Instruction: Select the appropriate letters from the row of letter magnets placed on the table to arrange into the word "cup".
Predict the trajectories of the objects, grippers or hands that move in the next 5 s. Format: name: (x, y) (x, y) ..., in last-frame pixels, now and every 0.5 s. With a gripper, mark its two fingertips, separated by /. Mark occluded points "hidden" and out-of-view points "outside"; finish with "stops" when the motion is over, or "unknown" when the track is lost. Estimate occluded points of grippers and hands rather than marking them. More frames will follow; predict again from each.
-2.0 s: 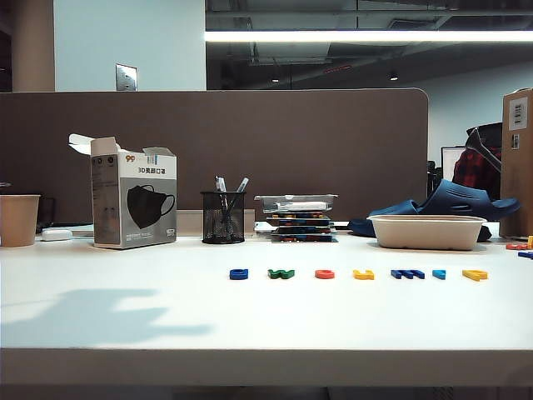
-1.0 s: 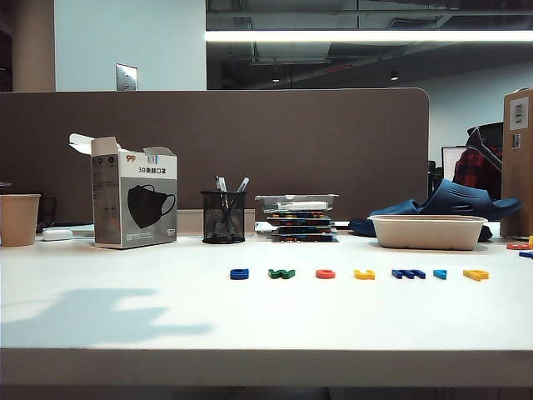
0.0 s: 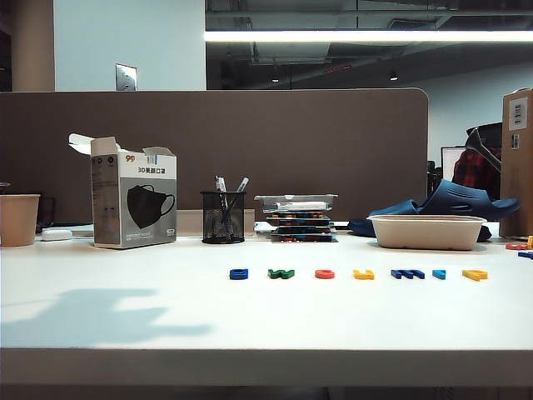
robot's right gripper: outside outside (349, 69)/(365, 77) (310, 166)/(346, 177) (306, 236)/(344, 241) (301, 255)/(339, 260) (299, 251)/(335, 254) (302, 261)/(339, 262) (303, 275)/(338, 275) stops

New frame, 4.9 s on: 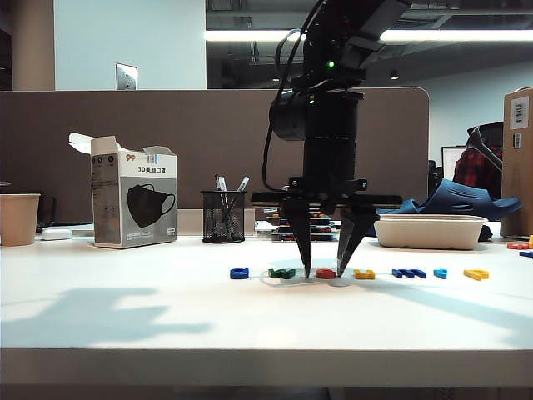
red letter c magnet: (325, 273) (324, 273) (322, 273) (322, 273) (322, 273) (319, 252) (302, 228) (279, 238) (258, 260) (263, 289) (263, 297)
robot's right gripper: (306, 275)/(336, 275) (310, 275)/(332, 275) (311, 275)/(330, 275) (314, 275)/(328, 275) (313, 275)/(328, 275) (308, 255)/(323, 256) (295, 226)/(310, 228) (251, 224)/(269, 226) (245, 259)/(263, 260) (250, 296)/(268, 296) (249, 299)/(268, 299)

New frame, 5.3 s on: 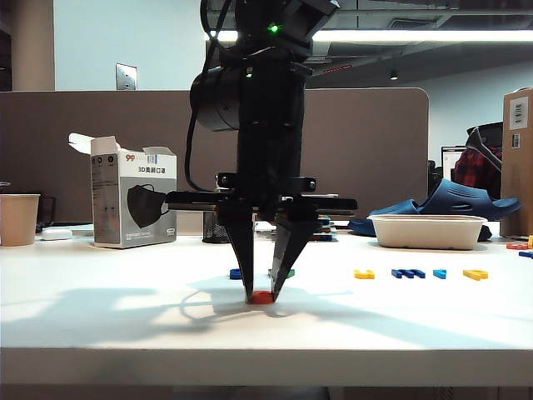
robot's right gripper: (249, 299)/(268, 299) (244, 300)/(274, 300) (236, 300)/(284, 299) (221, 289)/(285, 291) (240, 229)/(297, 232) (306, 223)/(360, 223) (317, 220)/(370, 221) (321, 226)/(372, 228) (333, 257)/(386, 259) (328, 258)/(379, 261) (328, 264)/(379, 268)

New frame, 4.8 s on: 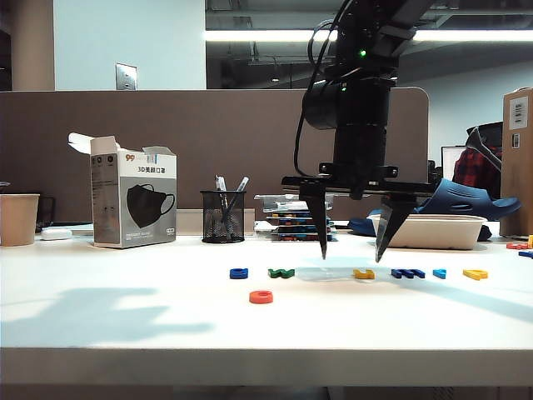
yellow letter u magnet: (364, 274) (364, 274) (364, 274) (364, 274) (362, 274) (359, 274) (359, 274) (356, 273) (346, 245) (342, 216) (348, 214)
robot's right gripper: (325, 258)/(376, 262) (333, 275)/(386, 279) (339, 275)/(380, 278) (340, 276)/(375, 278) (343, 276)/(368, 278) (345, 276)/(366, 278) (347, 276)/(364, 278) (350, 277)/(367, 279) (337, 248)/(354, 250) (335, 214)/(352, 216) (342, 209)/(361, 211)

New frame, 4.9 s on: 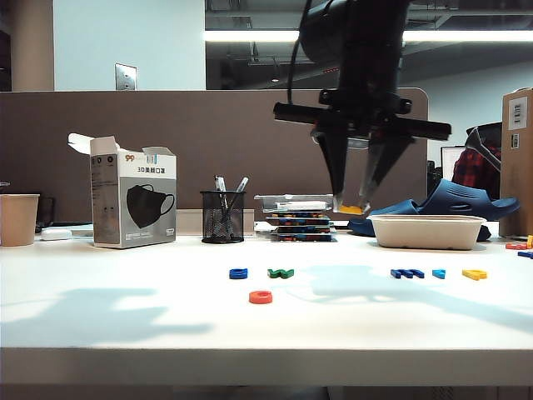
yellow letter u magnet: (351, 210) (326, 240) (327, 279) (317, 299) (313, 299) stops
robot's right gripper: (339, 208)/(358, 210) (316, 235)/(336, 238) (313, 275)/(333, 277) (303, 301)/(324, 302) (295, 301)/(316, 303) (295, 301)/(317, 302) (280, 298)/(326, 302) (284, 297)/(331, 302) (287, 284)/(332, 287) (283, 232)/(323, 236) (383, 167)/(420, 170)

